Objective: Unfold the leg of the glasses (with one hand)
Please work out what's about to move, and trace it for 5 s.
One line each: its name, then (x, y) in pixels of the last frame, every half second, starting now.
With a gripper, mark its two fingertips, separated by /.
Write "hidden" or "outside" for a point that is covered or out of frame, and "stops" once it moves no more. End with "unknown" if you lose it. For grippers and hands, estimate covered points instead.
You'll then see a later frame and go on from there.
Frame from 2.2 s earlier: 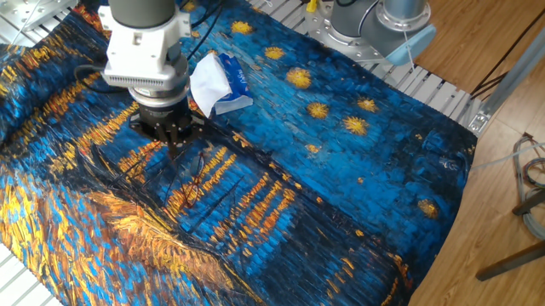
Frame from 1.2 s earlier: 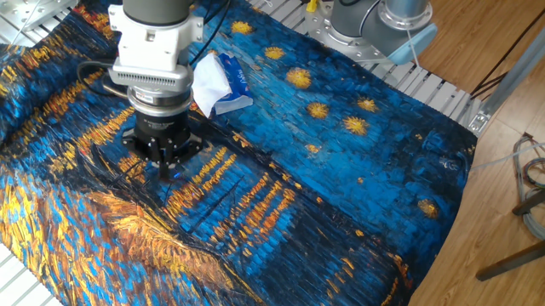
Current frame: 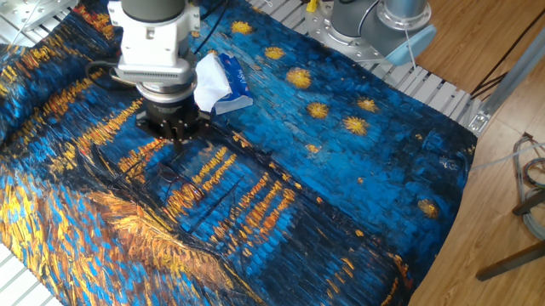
gripper: (186, 148)/(173, 148) (197, 153)/(178, 155) (198, 158)/(177, 163) (198, 165)/(177, 169) (199, 170)/(179, 175) (199, 176)/(181, 180) (197, 176)/(180, 180) (199, 175)/(182, 179) (199, 171)/(182, 175) stops

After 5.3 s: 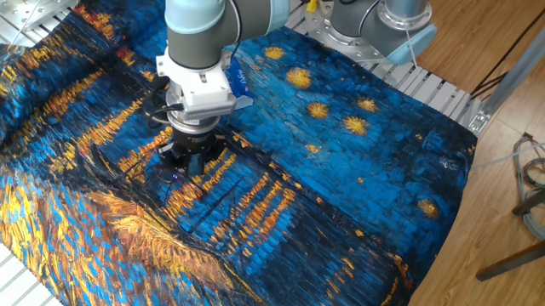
gripper: (201, 172)/(186, 175) (202, 173)/(187, 176) (202, 175)/(186, 179) (202, 175)/(186, 178) (200, 171)/(184, 174) (198, 173)/(182, 176) (197, 175)/(180, 179) (197, 177)/(181, 181) (196, 176)/(179, 179) stops

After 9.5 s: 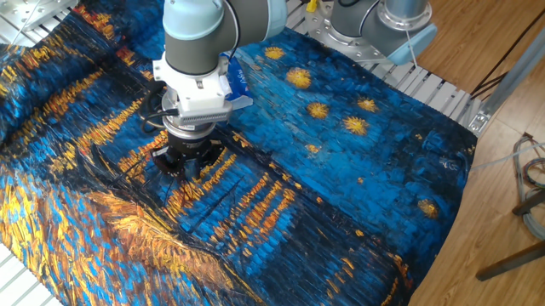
dark-framed glasses: (179, 178) (181, 178) (185, 179) (183, 179) (181, 178) (177, 175) (175, 170) (174, 164) (171, 158) (168, 152) (170, 153)
gripper: (197, 176)/(178, 179) (197, 177)/(182, 179) (193, 180)/(186, 181) (188, 180)/(183, 181) (184, 177)/(179, 177) (181, 172)/(176, 172) (179, 165)/(174, 165) (177, 157)/(173, 157) (175, 150)/(172, 150) (172, 141)/(168, 141) (173, 140)/(171, 139)

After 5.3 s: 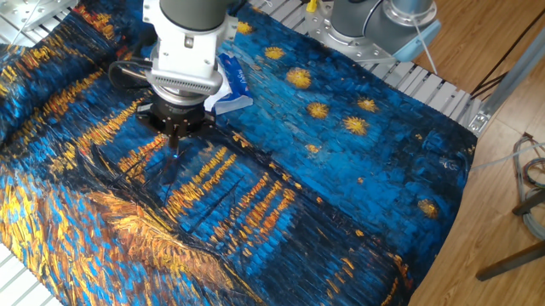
dark-framed glasses: (171, 154) (170, 163) (169, 172) (166, 178) (162, 182) (161, 185) (161, 187) (161, 187) (161, 187) (161, 187) (162, 182)
gripper: (174, 141)/(172, 141) (171, 143)/(170, 143) (174, 157)/(173, 156) (170, 168)/(170, 168) (166, 171)/(165, 171) (166, 173)/(166, 173) (166, 176)/(165, 176) (165, 177)/(164, 177) (166, 177)/(163, 177) (166, 176)/(162, 176) (172, 175)/(157, 172)

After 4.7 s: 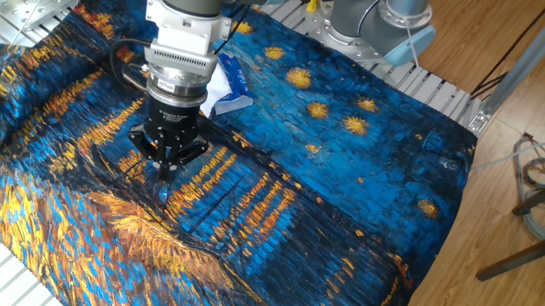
dark-framed glasses: (160, 186) (163, 179) (165, 176) (166, 175) (166, 175) (166, 175) (165, 175) (162, 172) stops
gripper: (167, 176)/(161, 175) (173, 171)/(155, 169) (170, 163)/(152, 161) (168, 155)/(152, 154) (166, 146)/(158, 145) (163, 149)/(159, 148) (157, 154)/(155, 154) (146, 150)/(144, 150) (139, 138)/(138, 138) (140, 134)/(140, 134) (145, 130)/(145, 130)

